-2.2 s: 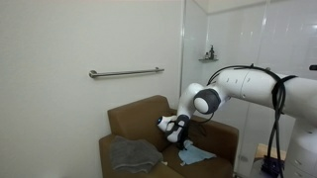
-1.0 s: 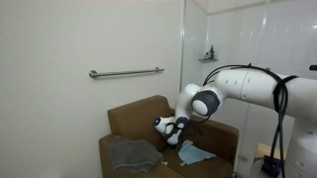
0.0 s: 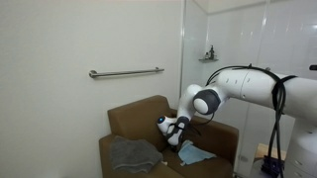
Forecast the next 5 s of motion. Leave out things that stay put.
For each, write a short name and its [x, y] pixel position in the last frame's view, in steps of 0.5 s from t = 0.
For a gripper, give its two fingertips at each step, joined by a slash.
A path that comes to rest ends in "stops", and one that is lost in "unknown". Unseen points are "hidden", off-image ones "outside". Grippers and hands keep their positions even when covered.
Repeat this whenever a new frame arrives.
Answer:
gripper: [179, 141]/[177, 151] [181, 143]/[179, 153] [189, 147]/[185, 155] [188, 147]/[185, 154] [187, 149]/[185, 152] [186, 150]/[186, 150] [187, 146]/[185, 150] [187, 144]/[185, 152] [192, 142]/[189, 152] [191, 143]/[189, 153] [189, 142]/[186, 152]

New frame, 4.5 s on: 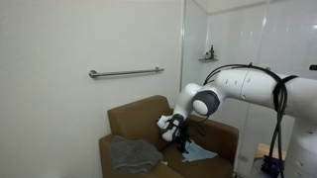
gripper: [191, 143]/[189, 152] [189, 142]/[186, 152] [194, 139]/[192, 148] [194, 137]/[193, 145] [193, 137]/[192, 146] [192, 137]/[191, 146] [192, 142]/[193, 149] [194, 145]/[195, 152] [194, 145]/[194, 153] [198, 145]/[197, 154] [200, 147]/[195, 156]

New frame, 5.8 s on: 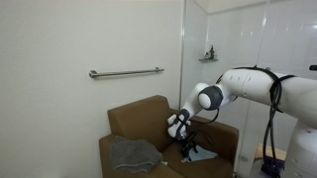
light blue cloth: [198, 153] [194, 153] [191, 153] [190, 153] [189, 153] [190, 153] [191, 152] [192, 151] [193, 150] [194, 147] [189, 142]
gripper: [197, 153]/[191, 160] [190, 154]/[184, 160] [186, 155]/[182, 161] [185, 157]/[183, 160] [184, 159]/[184, 160] [186, 158]/[186, 159] [187, 155]/[187, 156] [185, 151]/[185, 151] [187, 145]/[187, 146] [195, 139]/[195, 140] [195, 138]/[194, 139]

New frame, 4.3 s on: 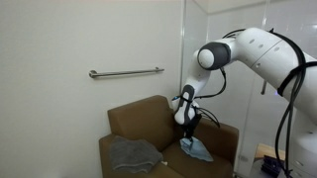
light blue cloth: [196, 149] [191, 144] [185, 138] [179, 131] [168, 121] [157, 121] [153, 130] [145, 136] [138, 140] [136, 144] [133, 148]
gripper: [192, 141]/[192, 141] [196, 139]/[195, 139] [189, 129]/[189, 129] [178, 114]/[178, 115] [164, 98]/[164, 99] [152, 96]/[152, 97] [147, 115]/[147, 116] [133, 124]/[133, 125] [124, 128]/[124, 129] [119, 129]/[120, 134] [118, 121]/[120, 133]

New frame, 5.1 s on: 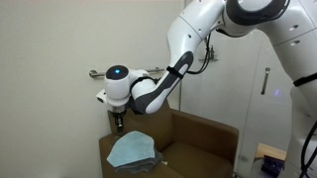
gripper: [118, 117]/[119, 130] [139, 106]/[138, 118] [165, 119]/[163, 128] [162, 119]/[161, 128] [167, 127]/[165, 135] [159, 134]/[157, 142] [152, 142]/[152, 147] [152, 142]/[151, 145] [153, 142]/[150, 145] [158, 142]/[152, 145] [159, 142]/[152, 145]

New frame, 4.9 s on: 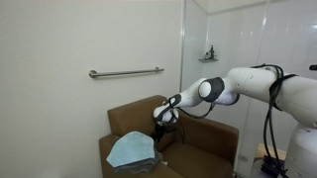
gripper: [158, 142]/[152, 145] [158, 151]/[152, 154] [160, 160]/[155, 164] [163, 163]/[161, 165] [162, 167]/[161, 168] [165, 168]/[165, 168] [157, 160]/[157, 160] [147, 152]/[147, 152] [149, 150]/[149, 151] [150, 141]/[150, 142] [156, 126]/[156, 126]

